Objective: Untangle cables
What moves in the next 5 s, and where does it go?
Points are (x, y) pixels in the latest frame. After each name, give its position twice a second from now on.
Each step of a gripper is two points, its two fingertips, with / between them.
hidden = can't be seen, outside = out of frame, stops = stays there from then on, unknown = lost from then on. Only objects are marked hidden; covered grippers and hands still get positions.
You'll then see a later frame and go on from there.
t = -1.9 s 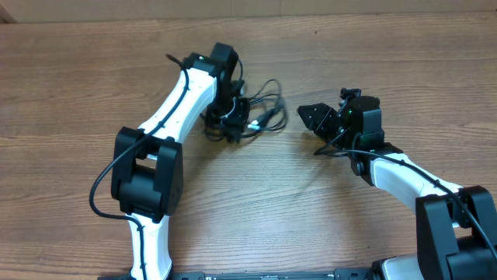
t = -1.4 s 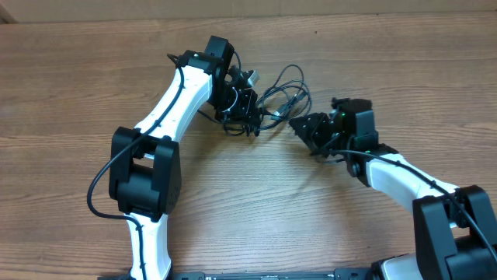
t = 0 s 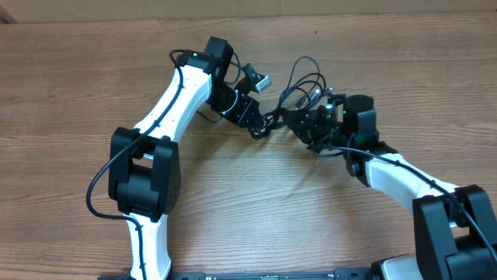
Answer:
tangled black cables: (290, 103) (283, 111) (277, 116) (271, 118) (266, 120) (266, 123) (267, 125) (269, 122) (269, 120) (266, 118) (268, 123)
robot's left gripper: (260, 124)/(260, 124) (242, 121)/(242, 121) (234, 121)/(234, 121) (216, 117)/(216, 117) (232, 129)/(232, 129) (228, 127)/(228, 127) (233, 130)/(233, 131) (236, 130)/(236, 130) (238, 129)/(238, 129) (232, 127)/(232, 127) (224, 124)/(224, 124)
robot's right gripper: (285, 119)/(285, 119) (289, 128)/(289, 128) (294, 142)/(294, 142) (314, 124)/(316, 125) (312, 113)/(320, 117) (309, 110)/(324, 117) (305, 121)/(314, 128) (286, 128)/(293, 134) (288, 127)/(288, 127) (295, 107)/(295, 107) (312, 101)/(312, 101)

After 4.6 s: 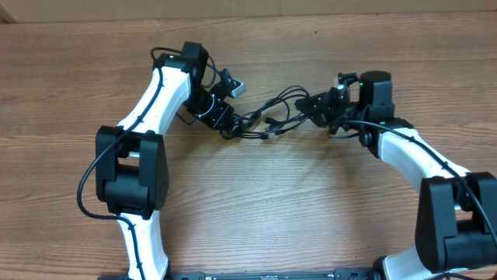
tangled black cables: (265, 118) (269, 124) (268, 126) (268, 132) (274, 142) (275, 143) (276, 142) (277, 141) (280, 137) stops
robot's left gripper: (231, 127)/(231, 127) (222, 124)/(223, 124) (220, 125)/(220, 125) (228, 140)/(228, 140) (236, 141)/(236, 141) (239, 140)/(239, 141) (241, 140)/(241, 140) (245, 139)/(245, 139) stops
robot's right gripper: (297, 104)/(297, 104) (317, 102)/(317, 102) (330, 122)/(335, 128) (309, 123)/(316, 128) (302, 128)/(309, 134) (304, 136)/(311, 143) (305, 135)/(312, 142) (296, 134)/(304, 141) (297, 126)/(303, 132) (303, 121)/(314, 133) (303, 126)/(304, 126)

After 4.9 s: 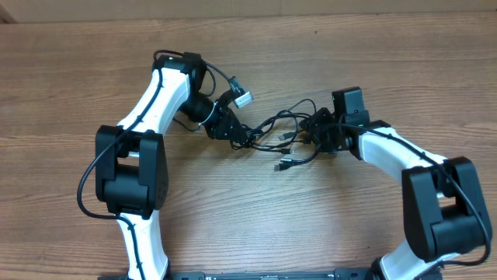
tangled black cables: (280, 135) (274, 129) (273, 129) (277, 135) (277, 136) (273, 141) (269, 145) (267, 147) (265, 148) (263, 149) (261, 149)
robot's left gripper: (246, 138)/(246, 138) (239, 132)/(239, 132) (226, 127)/(226, 127) (231, 130)/(231, 131) (236, 134)/(236, 134) (234, 135)/(245, 150) (216, 117)/(234, 122) (193, 116)/(214, 115) stops
robot's right gripper: (301, 125)/(308, 133) (308, 121)/(308, 121) (323, 129)/(323, 129) (329, 142)/(330, 142) (328, 118)/(332, 119) (322, 111)/(326, 112) (290, 116)/(297, 119) (260, 133)/(271, 140) (260, 131)/(268, 136) (259, 135)/(262, 137) (258, 135)/(261, 137)

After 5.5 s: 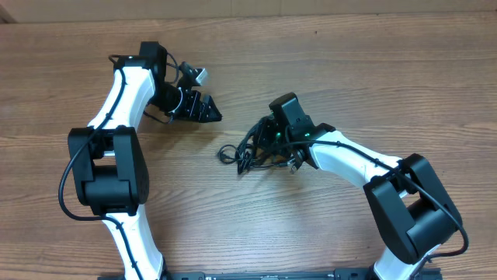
tangled black cables: (258, 149) (252, 140) (247, 134) (247, 134) (248, 134) (248, 135) (250, 133) (248, 127) stops
robot's left gripper: (203, 117)/(221, 118) (217, 113)/(226, 115) (224, 112)/(232, 114) (239, 116)/(245, 118) (233, 118)/(242, 122) (231, 123)/(237, 125) (231, 124)/(238, 127) (239, 122)/(241, 123) (234, 121)/(234, 121) (232, 121)/(232, 121) (230, 122)/(230, 122)
robot's right gripper: (254, 139)/(255, 139) (252, 130)/(252, 130) (247, 128)/(247, 128) (246, 128)/(246, 128) (245, 129)/(245, 129) (244, 127)/(244, 127) (244, 126)/(244, 126) (242, 120)/(242, 120) (248, 129)/(248, 129) (266, 139)/(266, 140) (249, 116)/(261, 117)

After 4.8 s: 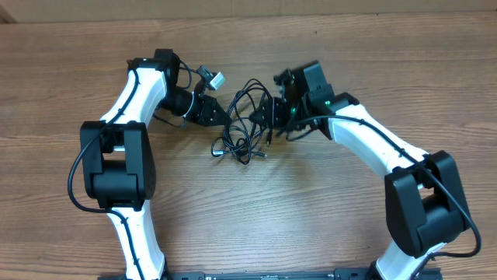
tangled black cables: (245, 126) (246, 126) (249, 126) (250, 125) (251, 128) (253, 130) (254, 129) (248, 118) (240, 107) (232, 109) (225, 113)
robot's left gripper: (230, 121)/(230, 121) (233, 120)/(233, 121) (236, 120)/(236, 120) (237, 119)/(237, 119) (241, 121)/(241, 121) (242, 121)/(242, 121) (241, 120)/(241, 120) (219, 112)/(219, 112) (208, 108)/(208, 108) (192, 116)/(192, 116) (179, 125)/(190, 118)
robot's right gripper: (252, 118)/(261, 120) (248, 116)/(260, 116) (247, 112)/(256, 111) (247, 112)/(257, 111) (243, 116)/(253, 115) (251, 108)/(257, 108) (279, 104)/(279, 104) (314, 105)/(314, 105) (321, 108)/(321, 108) (322, 122)/(322, 122) (321, 124)/(327, 126)

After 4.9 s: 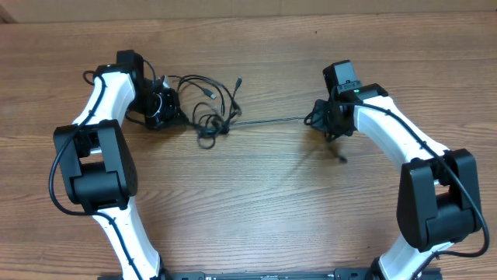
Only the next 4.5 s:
tangled black cables: (224, 112) (225, 115) (236, 113) (244, 113) stops
robot's left gripper: (186, 121)/(187, 121) (184, 123)/(201, 113) (205, 117)/(215, 111) (232, 116)/(232, 116) (231, 115)/(231, 115) (232, 115)/(232, 115) (230, 116)/(230, 116) (223, 124)/(226, 123) (224, 132)/(236, 133) (234, 136)/(234, 136)
robot's right gripper: (320, 124)/(323, 125) (311, 125)/(328, 127) (284, 114)/(305, 114) (255, 128)/(272, 123) (252, 125)/(265, 123) (251, 133)/(252, 133) (252, 144)/(252, 144) stops

